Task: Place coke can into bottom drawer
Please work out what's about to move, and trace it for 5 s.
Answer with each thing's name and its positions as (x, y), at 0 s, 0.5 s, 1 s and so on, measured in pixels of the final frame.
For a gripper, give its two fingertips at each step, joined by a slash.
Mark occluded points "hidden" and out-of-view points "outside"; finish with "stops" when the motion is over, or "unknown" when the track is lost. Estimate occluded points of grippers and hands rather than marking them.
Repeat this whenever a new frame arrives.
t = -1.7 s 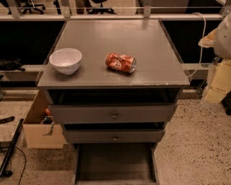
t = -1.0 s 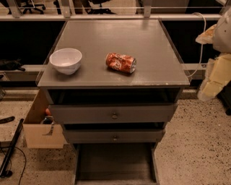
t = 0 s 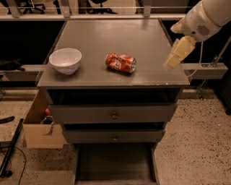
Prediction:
robot gripper with yellow fingers: (166, 68)/(171, 29) (158, 66)/(167, 31) (149, 65)/(164, 32) (140, 63)/(158, 33) (131, 60)/(149, 31) (123, 61)/(140, 34) (119, 64)/(135, 37) (117, 68)/(132, 41) (117, 71)/(131, 45) (118, 72)/(130, 50) (119, 69)/(126, 56)

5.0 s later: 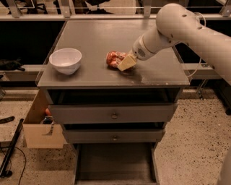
red coke can: (121, 61) (121, 60) (120, 60) (122, 59) (127, 53) (138, 51) (154, 66) (164, 78) (160, 86) (162, 104) (172, 125)
robot gripper with yellow fingers: (119, 69)/(126, 56) (119, 68)/(125, 56) (119, 68)/(125, 57) (120, 67)/(127, 55) (126, 61)/(133, 49) (137, 59)/(144, 46) (153, 75)/(160, 61) (162, 88)/(171, 74) (158, 96)/(168, 81) (160, 115)/(169, 99) (170, 136)/(180, 119)

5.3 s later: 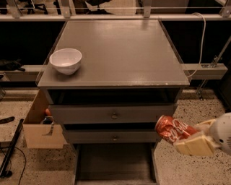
red coke can: (178, 134) (163, 128) (145, 128) (138, 133) (132, 138) (127, 142) (126, 143) (131, 145) (134, 146) (135, 150) (131, 157)
robot gripper with yellow fingers: (176, 146)/(187, 129) (161, 138)/(171, 123) (143, 137)/(152, 124) (135, 142)/(144, 130) (128, 147)/(137, 136) (123, 150)/(132, 140) (122, 151)/(131, 141) (128, 153)/(135, 142) (132, 155)/(138, 143) (134, 158)/(139, 147) (131, 164)/(135, 154)

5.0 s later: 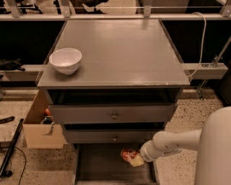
red coke can: (131, 157) (131, 156) (129, 154) (126, 153) (126, 154) (126, 157) (126, 160) (127, 161) (127, 161) (125, 161) (124, 161)
robot gripper with yellow fingers: (131, 164)/(135, 154) (131, 163)/(134, 153) (129, 161)/(132, 150) (126, 160)/(130, 149) (126, 162)/(129, 150) (126, 164)/(129, 153) (126, 167)/(129, 156) (127, 168)/(130, 157) (127, 168)/(130, 157) (125, 168)/(128, 157) (124, 168)/(127, 157)

